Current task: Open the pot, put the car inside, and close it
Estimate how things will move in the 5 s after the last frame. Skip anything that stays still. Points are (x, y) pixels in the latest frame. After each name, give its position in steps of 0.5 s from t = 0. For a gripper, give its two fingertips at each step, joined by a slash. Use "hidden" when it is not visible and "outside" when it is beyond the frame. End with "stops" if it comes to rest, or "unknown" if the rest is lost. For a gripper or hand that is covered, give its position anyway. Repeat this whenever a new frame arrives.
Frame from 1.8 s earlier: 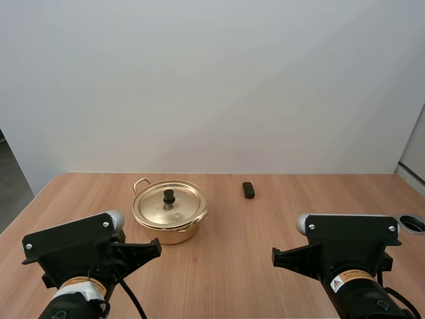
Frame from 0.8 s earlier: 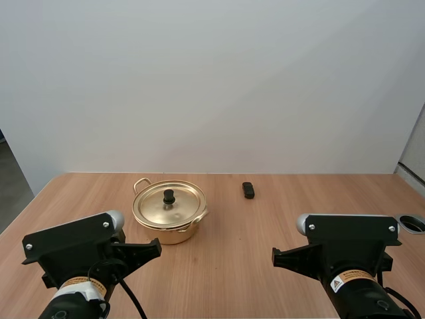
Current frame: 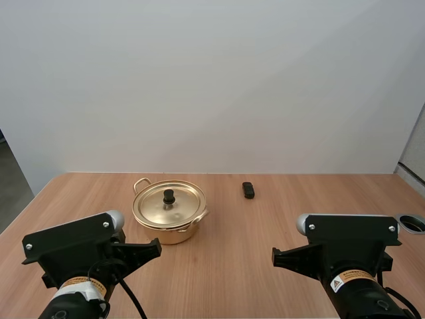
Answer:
robot's left gripper: (120, 237)/(120, 237) (120, 237)/(120, 237) (120, 235)/(120, 235) (117, 224)/(117, 224) (117, 219)/(117, 219) (92, 148)/(92, 148) (110, 133)/(110, 133) (144, 135)/(149, 138) (148, 144)/(174, 155) (159, 191)/(181, 197) (164, 193)/(176, 197)
robot's right gripper: (315, 234)/(315, 234) (313, 234)/(313, 234) (313, 234)/(313, 234) (313, 234)/(313, 234) (318, 229)/(318, 229) (330, 141)/(330, 141) (350, 138)/(350, 138) (327, 186)/(327, 186) stops

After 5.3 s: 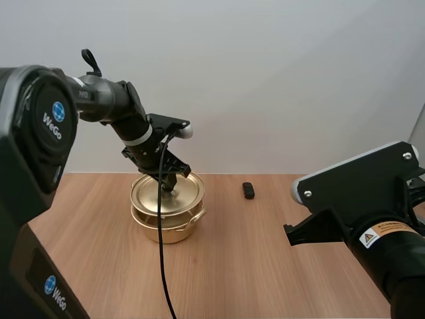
gold pot lid with black knob: (167, 191) (154, 103) (140, 45) (122, 36) (104, 26) (103, 30) (105, 37) (104, 39) (110, 37) (111, 38) (116, 41)
small black toy car: (248, 190) (248, 190) (248, 190) (248, 190) (248, 190) (248, 190) (249, 189) (246, 180) (223, 160) (185, 189) (170, 199)
robot's left gripper: (166, 183)/(175, 186) (177, 83)/(190, 84) (108, 2)/(130, 5) outside/(118, 2) (84, 1)/(108, 11) (86, 10)/(110, 20) (91, 21)/(113, 30) (88, 23)/(110, 31) (95, 19)/(117, 27) (95, 19)/(117, 27) (99, 23)/(121, 30)
robot's right gripper: (330, 186)/(330, 186) (321, 178)/(321, 178) (308, 127)/(308, 127) (252, 122)/(274, 115) (238, 164)/(258, 160) (239, 181)/(257, 177) (240, 190)/(255, 186) (243, 178)/(254, 175) (211, 158)/(221, 155) (159, 195)/(167, 192) (159, 199)/(167, 191)

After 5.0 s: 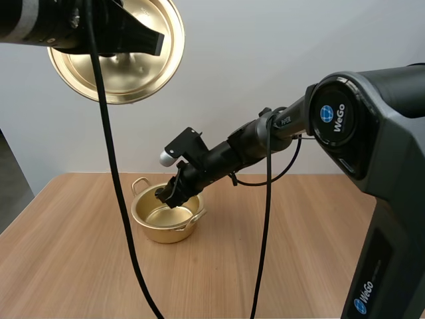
gold pot lid with black knob: (116, 41) (119, 47) (136, 101) (155, 164) (162, 192) (164, 201) stops
small black toy car: (170, 199) (172, 213) (170, 222) (171, 221) hidden hidden hidden hidden hidden hidden hidden
robot's left gripper: (99, 23)/(121, 30) (100, 24)/(122, 32) (127, 86)/(143, 90) (150, 157)/(160, 163) (158, 182)/(166, 188) (162, 190)/(169, 195) (163, 188)/(180, 197) (168, 131)/(194, 142) (159, 135)/(195, 137) (152, 129)/(199, 147) (118, 173)/(162, 180)
robot's right gripper: (159, 199)/(167, 191) (162, 200)/(171, 189) (227, 159)/(227, 159) (272, 132)/(272, 132) (320, 154)/(320, 154) (335, 162)/(335, 162) (335, 162)/(335, 162) (335, 161)/(335, 161) (336, 154)/(336, 154) (338, 149)/(338, 149) (336, 154)/(336, 154)

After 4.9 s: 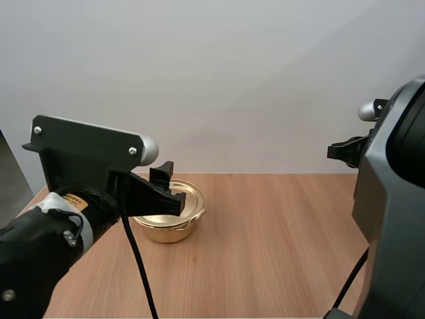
robot's left gripper: (123, 160)/(168, 169) (113, 240)/(153, 244) (102, 249)/(118, 250) (125, 222)/(125, 222) (125, 223)/(126, 223) (132, 226)/(132, 226) (134, 224)/(134, 224) (134, 224)/(134, 224) (130, 214)/(130, 214) (130, 215)/(130, 215) (131, 229)/(131, 229)
robot's right gripper: (337, 151)/(337, 151) (325, 178)/(325, 178) (322, 165)/(322, 165) (289, 162)/(289, 162) (282, 154)/(282, 154) (335, 203)/(335, 203) (314, 211)/(314, 211) (301, 220)/(301, 220) (300, 236)/(300, 236) (308, 235)/(308, 235) (308, 235)/(308, 235)

